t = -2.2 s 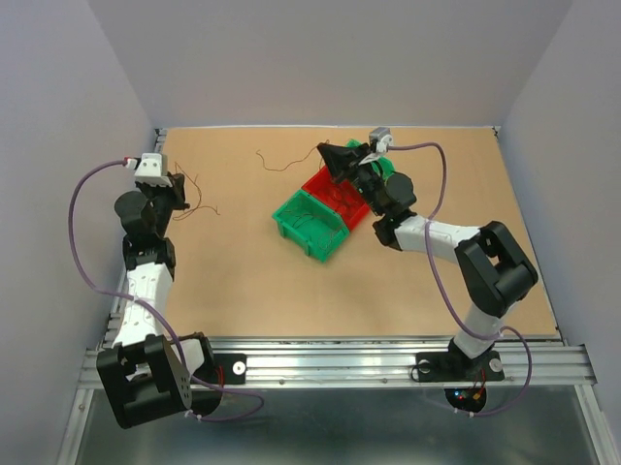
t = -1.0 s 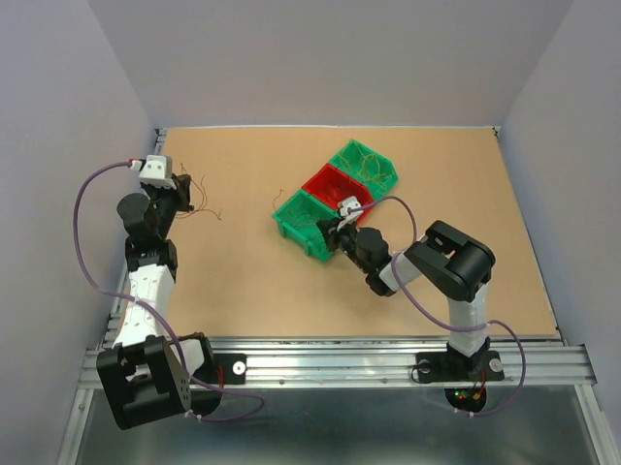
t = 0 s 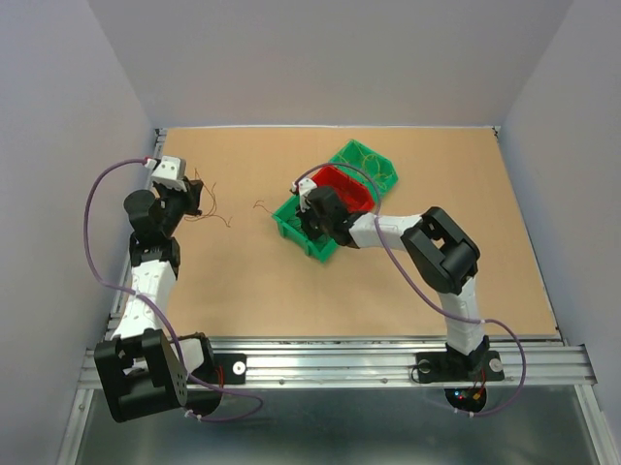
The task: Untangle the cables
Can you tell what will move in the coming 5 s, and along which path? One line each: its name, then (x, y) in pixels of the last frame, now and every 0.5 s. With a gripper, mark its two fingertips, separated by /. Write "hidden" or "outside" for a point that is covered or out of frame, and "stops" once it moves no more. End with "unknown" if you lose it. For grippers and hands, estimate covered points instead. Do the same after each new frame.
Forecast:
thin brown cable: (282, 214) (283, 215) (282, 216) (282, 216) hidden hidden (282, 215) (296, 219) (305, 222) stops
thin brown cable: (209, 205) (208, 205) (207, 205) (202, 203) (201, 202) (201, 202) (201, 203) (203, 203) (205, 204) (212, 207) (238, 207)
robot's left gripper: (200, 181)/(200, 181) (199, 182)/(199, 182) (196, 181)/(196, 181) (189, 180)/(189, 180) (188, 180)/(188, 180) (188, 180)/(188, 180) (189, 180)/(189, 180) (191, 180)/(191, 180) (193, 181)/(193, 181) (203, 182)/(203, 182) (241, 188)/(241, 188)
robot's right gripper: (304, 226)/(304, 226) (305, 224)/(314, 218) (301, 218)/(320, 203) (276, 220)/(289, 195) (266, 228)/(270, 203) (263, 219)/(264, 211) (258, 212)/(258, 212) (279, 206)/(279, 206) (301, 217)/(301, 217) (304, 229)/(305, 228) (300, 212)/(311, 203)

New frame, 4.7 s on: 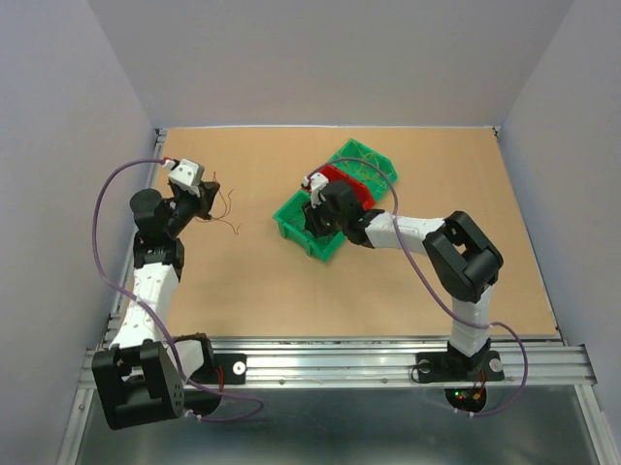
thin brown cable: (222, 210) (251, 204) (265, 189) (277, 182) (278, 193) (276, 189) (278, 191) (283, 195) (291, 203) (304, 214) (308, 219)
robot's left gripper: (218, 183)/(218, 183) (254, 178)/(254, 178) (265, 161)/(265, 161) (289, 149)/(289, 149) (280, 164)/(280, 164) (277, 159)/(277, 159) (279, 161)/(279, 161) (281, 163)/(281, 163) (293, 173)/(293, 173) (320, 183)/(320, 183) (316, 197)/(316, 197)
robot's right gripper: (304, 225)/(310, 220) (301, 211)/(316, 200) (308, 210)/(309, 209) (308, 231)/(308, 231) (305, 216)/(312, 211) (308, 207)/(323, 198) (306, 221)/(313, 216) (308, 226)/(308, 226) (311, 209)/(313, 207) (336, 206)/(339, 204) (324, 213)/(336, 204)

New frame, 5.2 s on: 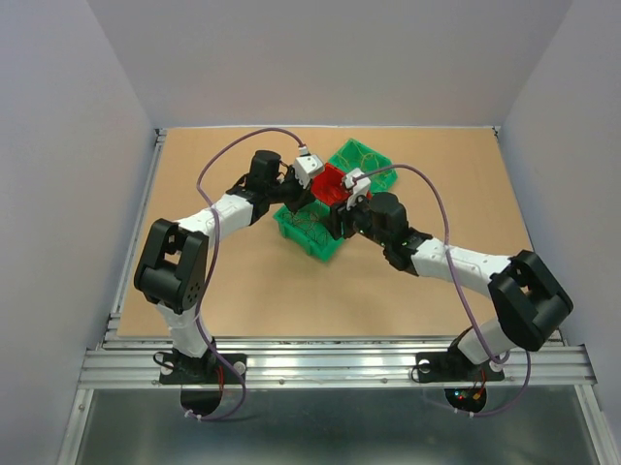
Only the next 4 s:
robot's left gripper: (315, 198)/(315, 198) (315, 199)/(315, 199) (306, 192)/(310, 197) (292, 171)/(304, 186) (291, 171)/(302, 185) (282, 170)/(294, 182) (254, 161)/(275, 177) (213, 167)/(246, 179) (207, 198)/(242, 210)
robot's right gripper: (319, 217)/(333, 207) (316, 205)/(322, 201) (319, 203)/(319, 203) (314, 225)/(314, 225) (306, 221)/(307, 221) (303, 218)/(317, 209) (323, 221)/(348, 207) (368, 225)/(397, 217) (387, 235)/(415, 232)

